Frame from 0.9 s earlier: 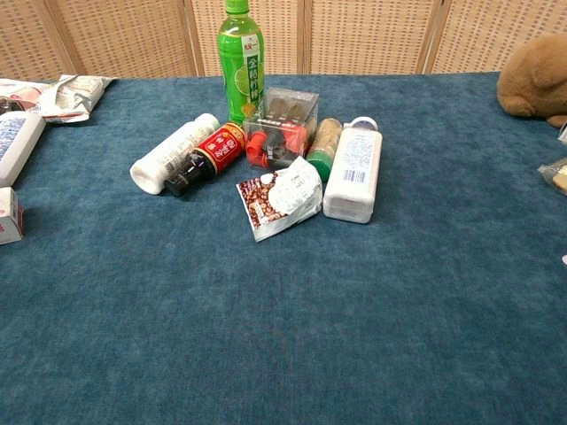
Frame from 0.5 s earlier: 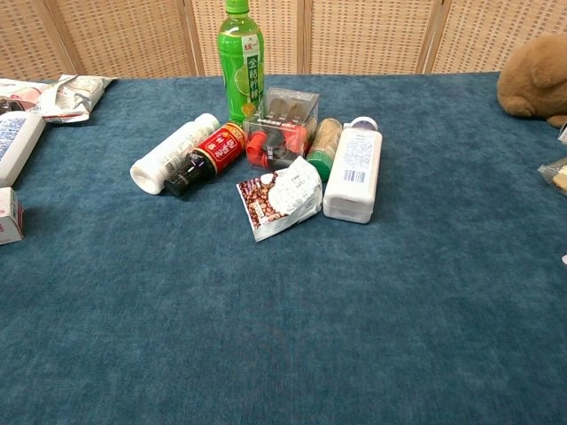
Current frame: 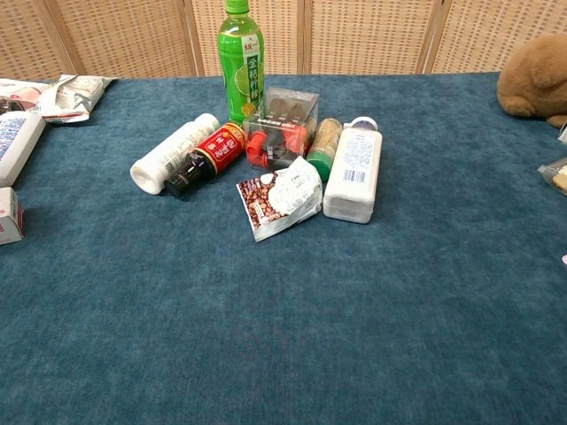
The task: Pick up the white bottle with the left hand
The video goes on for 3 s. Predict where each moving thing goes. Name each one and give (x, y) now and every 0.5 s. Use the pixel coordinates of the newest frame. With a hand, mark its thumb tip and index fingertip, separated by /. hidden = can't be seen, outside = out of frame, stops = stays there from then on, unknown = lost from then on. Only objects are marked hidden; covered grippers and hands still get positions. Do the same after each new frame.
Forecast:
white cylindrical bottle: (175, 154) (175, 154) (175, 151) (171, 145) (172, 146) (140, 89) (121, 55)
left robot hand: outside (115, 158)/(123, 86) (159, 165)/(160, 106) (134, 153)/(132, 96) (160, 164)/(160, 113) (126, 105)/(126, 64) (105, 69)/(105, 35)

